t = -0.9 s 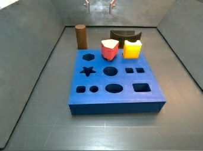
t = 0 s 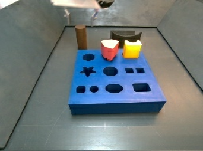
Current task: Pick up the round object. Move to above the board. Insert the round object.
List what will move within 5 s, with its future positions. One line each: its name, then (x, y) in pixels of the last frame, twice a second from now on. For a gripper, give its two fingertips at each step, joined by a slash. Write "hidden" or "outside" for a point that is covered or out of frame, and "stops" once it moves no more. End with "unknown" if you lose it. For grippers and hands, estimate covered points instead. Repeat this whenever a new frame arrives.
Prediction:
brown cylinder: (82, 38) (82, 38) (82, 38) (79, 38) (77, 38) (77, 35) (76, 29) (76, 16) (74, 3) (81, 7) (90, 17)
gripper: (92, 26)/(72, 24) (88, 31)/(68, 30) (88, 34)/(68, 33) (83, 35)/(74, 35) (83, 36)/(73, 35) (82, 35)/(73, 35) (83, 26)/(72, 25) (83, 12)/(71, 10) outside outside (96, 1)/outside

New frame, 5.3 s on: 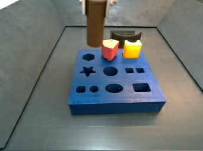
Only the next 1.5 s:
brown cylinder: (96, 22) (105, 38) (112, 52) (113, 55)
gripper: (106, 17)/(89, 15) (114, 34)/(98, 34) (121, 50)/(107, 51) (117, 53)/(103, 53)

